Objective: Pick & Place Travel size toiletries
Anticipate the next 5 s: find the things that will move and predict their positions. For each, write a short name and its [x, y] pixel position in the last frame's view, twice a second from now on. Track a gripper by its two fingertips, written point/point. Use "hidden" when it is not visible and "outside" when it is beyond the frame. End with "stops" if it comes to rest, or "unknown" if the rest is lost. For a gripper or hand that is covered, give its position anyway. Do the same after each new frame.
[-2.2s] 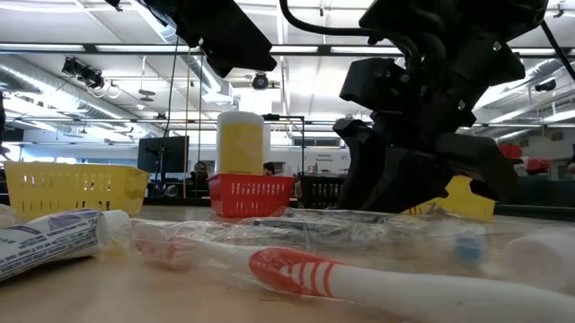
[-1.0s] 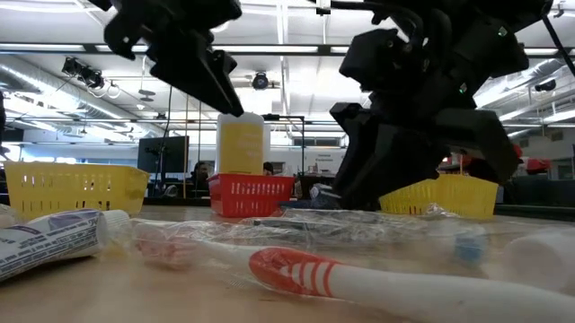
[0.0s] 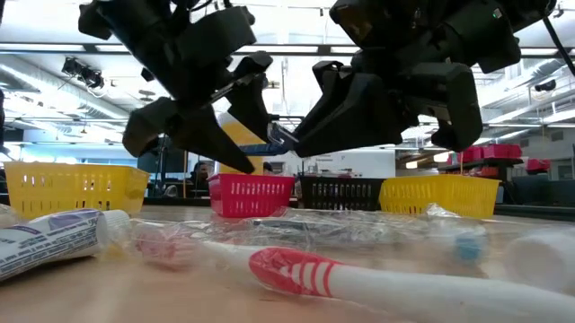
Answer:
robot's left gripper: [277, 147]/[254, 171] [277, 146]/[262, 161] [266, 157]/[260, 163] [264, 159]/[258, 164] [266, 155]/[261, 160] [254, 157]/[250, 160] [245, 163]/[242, 166] [256, 155]/[253, 158] [253, 157]/[251, 160] [254, 158]/[252, 160] [258, 154]/[256, 157]
robot's right gripper: [298, 150]/[291, 145] [297, 149]/[290, 144] [296, 149]/[289, 144] [299, 154]/[288, 145] [308, 169]/[298, 155] [312, 170]/[307, 153] [320, 145]/[319, 133] [309, 141]/[309, 141] [313, 137]/[313, 137] [312, 141]/[312, 141] [313, 142]/[313, 142]

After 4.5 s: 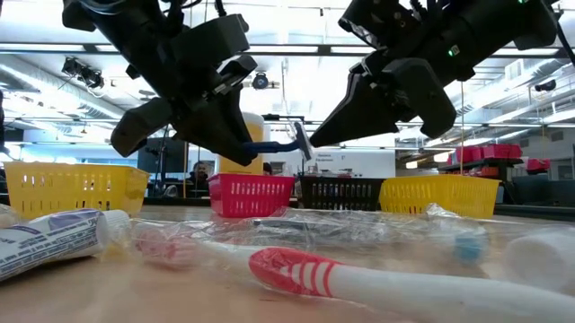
blue disposable razor: [279, 144] [279, 144] [279, 144] [279, 143] [279, 143] [283, 140] [242, 132] [129, 122] [102, 153] [97, 185] hidden
robot's left gripper: [254, 158]/[252, 160] [258, 154]/[256, 157] [255, 157]/[252, 160] [257, 156]/[255, 159] [261, 152]/[259, 155] [261, 152]/[259, 155] [253, 139]/[251, 142] [113, 107]/[108, 106] [77, 151]/[72, 151] [97, 172]/[87, 172] [124, 161]/[106, 163]
robot's right gripper: [312, 141]/[312, 141] [313, 142]/[313, 142] [315, 136]/[315, 136] [308, 135]/[308, 135] [306, 135]/[306, 135] [306, 125]/[306, 125] [339, 69]/[339, 69] [366, 83]/[366, 83] stops

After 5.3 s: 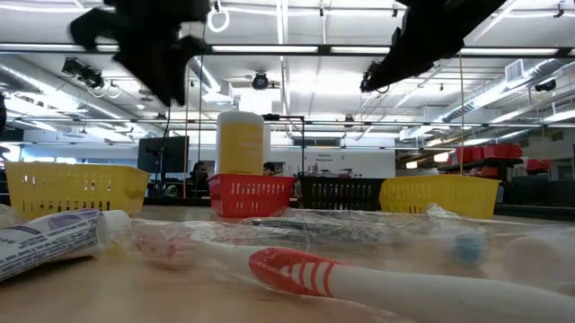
white toothbrush in clear wrapper: [4, 217] [4, 217] hidden hidden hidden hidden [41, 147] [136, 145] [231, 144] [253, 159] [257, 178]
white and purple toothpaste tube: [52, 240] [52, 240] [52, 240] [52, 240] [52, 240] [122, 240] [164, 240] stops
wrapped red and white toothbrush: [354, 280] [354, 280] [354, 280] [354, 280] [354, 280] [375, 274] [388, 271] stops
small dark grey tube: [310, 231] [310, 231] [310, 231] [310, 231] [310, 231] [321, 233] [327, 234] stops
robot's left gripper: [181, 107]/[170, 108] [211, 64]/[206, 60] [194, 68]/[176, 57] [83, 142]/[5, 124] outside outside [38, 113]/[35, 113] [234, 71]/[233, 71] [246, 142]/[245, 142] [253, 164]/[252, 165] [250, 186]/[248, 187]
robot's right gripper: [371, 85]/[369, 88] [383, 96]/[381, 105] [382, 95]/[381, 104] [382, 95]/[380, 103] [382, 95]/[380, 103] [382, 95]/[380, 103] [382, 95]/[380, 103] [375, 91]/[374, 100] [374, 96]/[373, 105] [370, 93]/[370, 102] [368, 90]/[368, 100]

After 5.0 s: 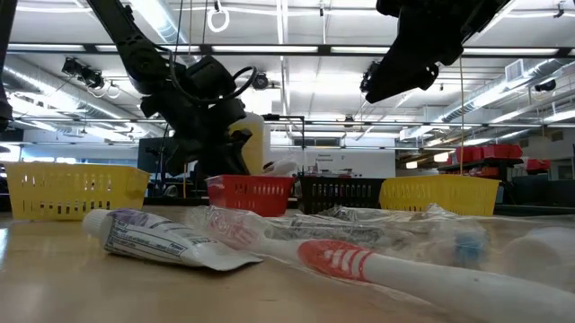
white toothbrush in clear wrapper: [257, 178] [264, 178] [279, 173] stops
robot's left gripper: [250, 186]/[248, 187] [261, 177]/[256, 182] [262, 169]/[256, 173] [258, 62]/[255, 60] [253, 10]/[247, 4] [269, 56]/[263, 50] [269, 32]/[263, 24] [269, 32]/[263, 24] [269, 32]/[263, 24] [233, 33]/[227, 26] [206, 26]/[200, 22]
robot's right gripper: [368, 90]/[368, 100] [368, 90]/[368, 100] [371, 90]/[369, 100] [368, 89]/[367, 99] [366, 99]/[364, 111] [356, 106]/[346, 126] [348, 216]/[336, 217] [348, 214]/[335, 213] [327, 190]/[315, 188] [340, 196]/[326, 197] [355, 240]/[337, 234]

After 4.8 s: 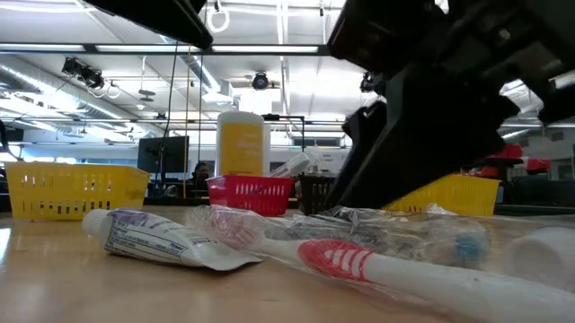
small dark grey tube: [327, 234] [334, 233] [336, 204] [339, 175] [340, 175] [340, 187] hidden hidden hidden hidden hidden
robot's left gripper: [211, 44]/[203, 40] [210, 11]/[206, 6] [203, 69]/[200, 64] [200, 81]/[196, 76] stops
robot's right gripper: [346, 214]/[330, 212] [348, 254]/[337, 248] [341, 203]/[338, 203] [329, 143]/[330, 143] [345, 182]/[346, 181] [333, 175]/[337, 176] [362, 158]/[359, 163] [416, 159]/[394, 168] outside outside outside

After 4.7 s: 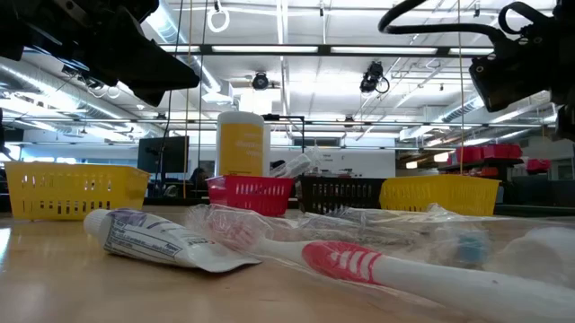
small white tube: hidden hidden hidden [545, 170] [451, 160] hidden hidden hidden hidden hidden hidden
robot's left gripper: [198, 81]/[194, 76] [198, 81]/[194, 76] [198, 80]/[194, 76] [198, 80]/[194, 76] [200, 81]/[197, 76] [200, 82]/[196, 78] [204, 85]/[202, 81] [204, 82]/[201, 77] [199, 37]/[194, 29] [202, 16]/[195, 6] outside
robot's right gripper: outside outside outside [554, 181]/[551, 187] [402, 137]/[404, 137] [425, 191]/[422, 189] [409, 181]/[405, 179] [369, 110]/[360, 124] [430, 78]/[394, 110] [494, 138]/[439, 158] [467, 141]/[421, 153]

